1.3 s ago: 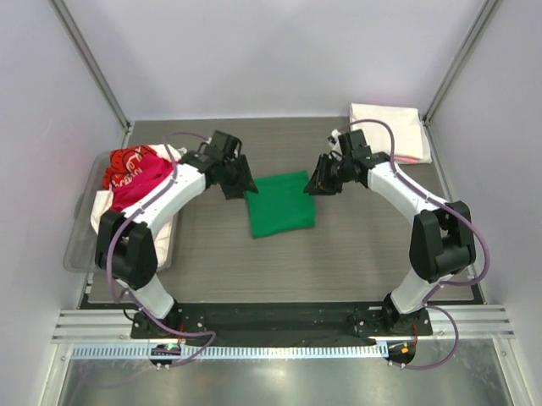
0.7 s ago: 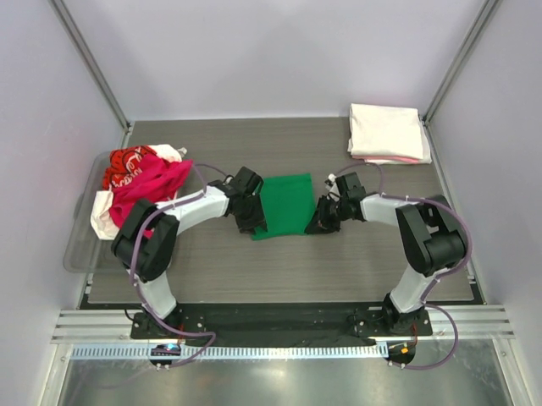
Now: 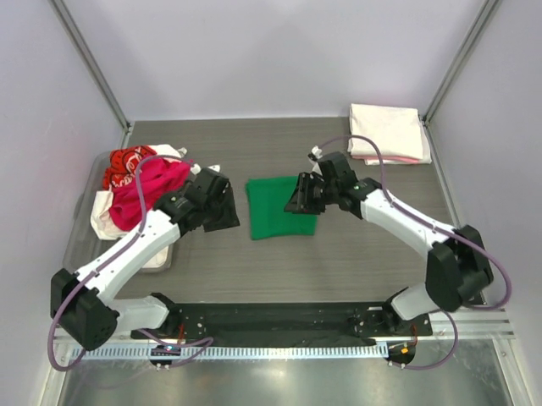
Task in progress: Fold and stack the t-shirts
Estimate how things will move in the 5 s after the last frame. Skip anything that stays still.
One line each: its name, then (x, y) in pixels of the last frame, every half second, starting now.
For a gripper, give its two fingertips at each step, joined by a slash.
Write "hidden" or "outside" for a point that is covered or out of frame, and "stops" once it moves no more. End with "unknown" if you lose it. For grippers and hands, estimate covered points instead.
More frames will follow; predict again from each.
folded green t-shirt: (282, 207) (280, 210) (277, 215) (277, 215) (277, 215) (273, 219) (287, 207) (327, 171) (356, 134) (365, 123) (369, 123)
robot's left gripper: (225, 225)/(238, 222) (195, 241)/(211, 238) (192, 239)/(209, 237) (190, 231)/(209, 230) stops
robot's right gripper: (285, 210)/(293, 211) (280, 231)/(280, 231) (262, 220)/(276, 226) (297, 185)/(319, 192) (295, 191)/(315, 196) (289, 196)/(295, 199) (296, 200)/(296, 200) (336, 148)/(336, 148) (363, 110)/(364, 110) (375, 97)/(376, 97) (380, 98)/(380, 98)

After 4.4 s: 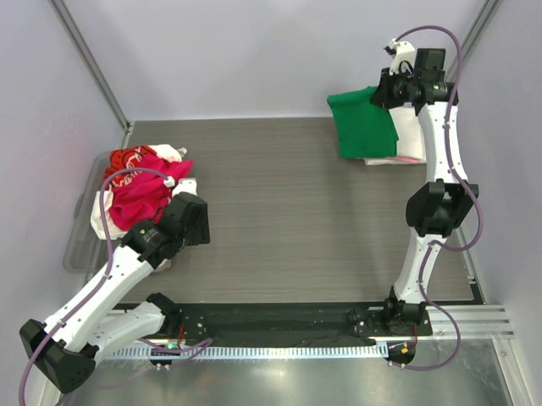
folded green t-shirt: (364, 124) (369, 123) (374, 123) (377, 125) stops
robot's left gripper: (188, 232)/(206, 231) (188, 232)/(206, 231) (188, 233)/(205, 232) (187, 234)/(205, 233) (187, 234)/(204, 233) (181, 231)/(200, 229) (174, 229)/(194, 226) (172, 228)/(192, 225) (169, 228)/(189, 224) (163, 224)/(185, 219) (155, 149)/(159, 132)
robot's right gripper: (373, 100)/(374, 99) (380, 97)/(381, 97) (384, 99)/(385, 99) (388, 99)/(388, 99) (394, 93)/(422, 92) (403, 86)/(432, 99) (318, 205)/(341, 210) (301, 234)/(324, 237) stops

